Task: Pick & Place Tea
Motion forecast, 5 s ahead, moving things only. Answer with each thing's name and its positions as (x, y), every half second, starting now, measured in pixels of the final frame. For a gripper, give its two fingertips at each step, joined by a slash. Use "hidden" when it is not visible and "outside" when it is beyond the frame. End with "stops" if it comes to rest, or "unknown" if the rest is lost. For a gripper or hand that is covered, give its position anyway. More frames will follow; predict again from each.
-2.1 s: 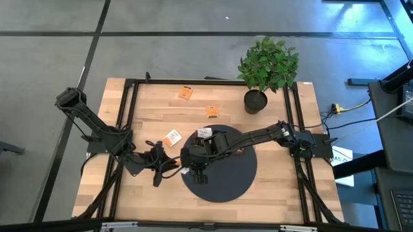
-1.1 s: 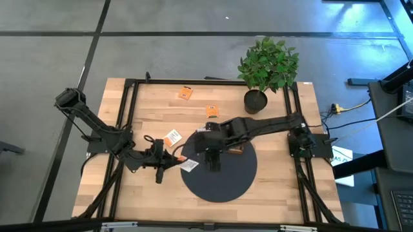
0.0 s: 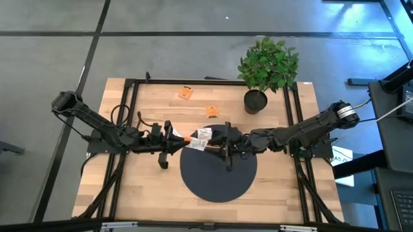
white and orange tea packet: (196, 143) (195, 142) (195, 140) (196, 139) (200, 136) (204, 133) (203, 136) (203, 138) stops
robot's left gripper: (190, 141)/(190, 142) (189, 139)/(189, 140) (189, 138)/(189, 139) (189, 136)/(189, 137) (190, 146)/(189, 152) (182, 149)/(183, 154) (180, 147)/(181, 152) (180, 145)/(181, 150) (178, 144)/(180, 149) (167, 137)/(170, 140) (166, 137)/(169, 140)
robot's right gripper: (204, 150)/(204, 143) (203, 142)/(203, 139) (198, 144)/(198, 143) (198, 142)/(198, 142) (209, 134)/(209, 134) (208, 136)/(208, 136) (210, 137)/(210, 137) (210, 137)/(210, 136) (209, 137)/(209, 135) (201, 143)/(202, 140) (200, 142)/(200, 140)

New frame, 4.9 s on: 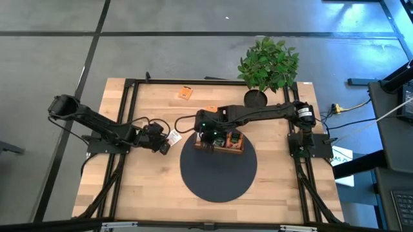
white and orange tea packet: (172, 138) (175, 140) (172, 162) (169, 182) (172, 192) (175, 193) (177, 192) stops
robot's left gripper: (166, 138)/(169, 140) (169, 140)/(172, 143) (168, 165)/(170, 169) (162, 180)/(162, 184) (171, 192)/(171, 197) (173, 192)/(172, 197) (174, 193)/(174, 198) (176, 192)/(175, 197) stops
robot's right gripper: (201, 142)/(202, 140) (198, 142)/(199, 140) (194, 147)/(195, 144) (175, 169)/(177, 166) (174, 188)/(178, 184) (183, 196)/(188, 192) (183, 194)/(188, 190) (184, 193)/(189, 190) (183, 193)/(188, 190) (185, 192)/(189, 190) (188, 192)/(188, 192)

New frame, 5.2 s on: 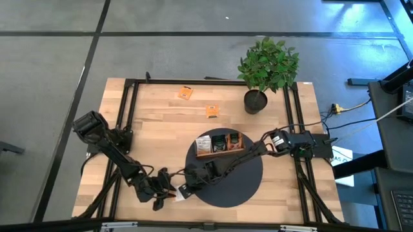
white and orange tea packet: (179, 193) hidden (200, 152) (202, 145) stops
robot's left gripper: (177, 191)/(176, 196) (175, 181)/(175, 186) (178, 164)/(179, 169) (183, 152)/(184, 156) (183, 149)/(185, 154) (183, 150)/(185, 154) (183, 150)/(185, 154) (184, 145)/(186, 149) (186, 124)/(189, 126) (178, 90)/(181, 92) (181, 93)/(184, 95)
robot's right gripper: (185, 191)/(186, 191) (189, 171)/(189, 171) (209, 145)/(209, 145) (212, 143)/(212, 143) (212, 146)/(212, 146) (208, 142)/(208, 142) (203, 143)/(202, 142) (203, 143)/(203, 143) (205, 142)/(205, 141) (202, 134)/(202, 134) (201, 123)/(201, 122)

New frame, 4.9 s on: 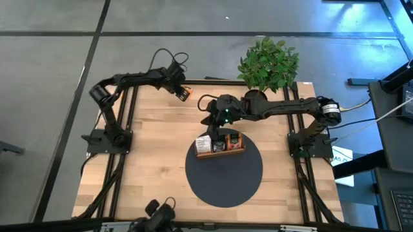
orange tea packet: (185, 93) (185, 93) (187, 96) hidden hidden hidden (165, 145) hidden (165, 145) (165, 145) (166, 152)
robot's left gripper: (181, 92)/(183, 94) (181, 93)/(184, 96) (182, 102)/(184, 104) (178, 117)/(181, 120) (173, 133)/(176, 136) (166, 152)/(168, 156) (170, 165)/(173, 168) (178, 142)/(180, 147) (171, 139)/(172, 143) (169, 137)/(170, 140) (165, 142)/(166, 145)
robot's right gripper: (201, 123)/(201, 123) (200, 122)/(200, 122) (199, 122)/(200, 121) (200, 130)/(200, 130) (201, 142)/(201, 142) (201, 146)/(201, 145) (199, 146)/(199, 145) (199, 145)/(199, 145) (198, 138)/(198, 137) (198, 133)/(198, 132) (198, 130)/(198, 129)

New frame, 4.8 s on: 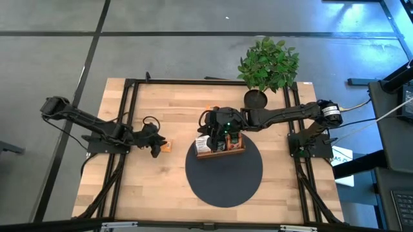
orange tea packet: (165, 145) (167, 161) (170, 178) (172, 194) (175, 203) (176, 202) (175, 202) (177, 203) (180, 201) (180, 200) (180, 198)
robot's left gripper: (166, 140)/(167, 143) (165, 147)/(167, 150) (168, 171)/(168, 175) (173, 195)/(171, 200) (176, 200)/(174, 205) (168, 200)/(165, 205) (168, 199)/(167, 204) (172, 204)/(170, 209) (177, 201)/(176, 206) (177, 201)/(176, 206) (175, 194)/(174, 199)
robot's right gripper: (198, 131)/(198, 131) (198, 130)/(198, 129) (192, 142)/(192, 141) (185, 172)/(185, 171) (184, 190)/(185, 189) (178, 196)/(179, 191) (182, 197)/(186, 192) (184, 203)/(189, 199) (184, 204)/(190, 200) (181, 203)/(185, 200) (182, 201)/(183, 201)

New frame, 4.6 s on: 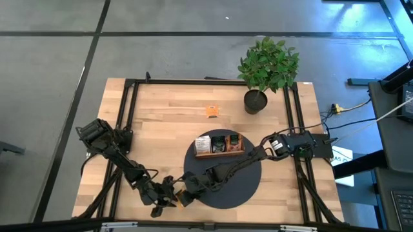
orange tea packet: (180, 200) (180, 197) (180, 194) (182, 195) (195, 182) (194, 173) (192, 170) (191, 169) stops
robot's left gripper: (178, 201)/(176, 206) (175, 193)/(173, 198) (175, 184)/(173, 189) (178, 178)/(176, 184) (179, 176)/(177, 182) (180, 173)/(179, 178) (185, 166)/(184, 171) (185, 166)/(185, 170) (185, 167)/(185, 167) (185, 168)/(185, 168) (187, 161)/(187, 161)
robot's right gripper: (182, 202)/(184, 201) (182, 201)/(182, 200) (186, 201)/(186, 201) (186, 197)/(186, 197) (199, 185)/(199, 185) (197, 175)/(197, 175) (194, 174)/(194, 173) (193, 171)/(193, 170) (193, 171)/(193, 170) (197, 172)/(199, 167) (205, 176)/(209, 170)

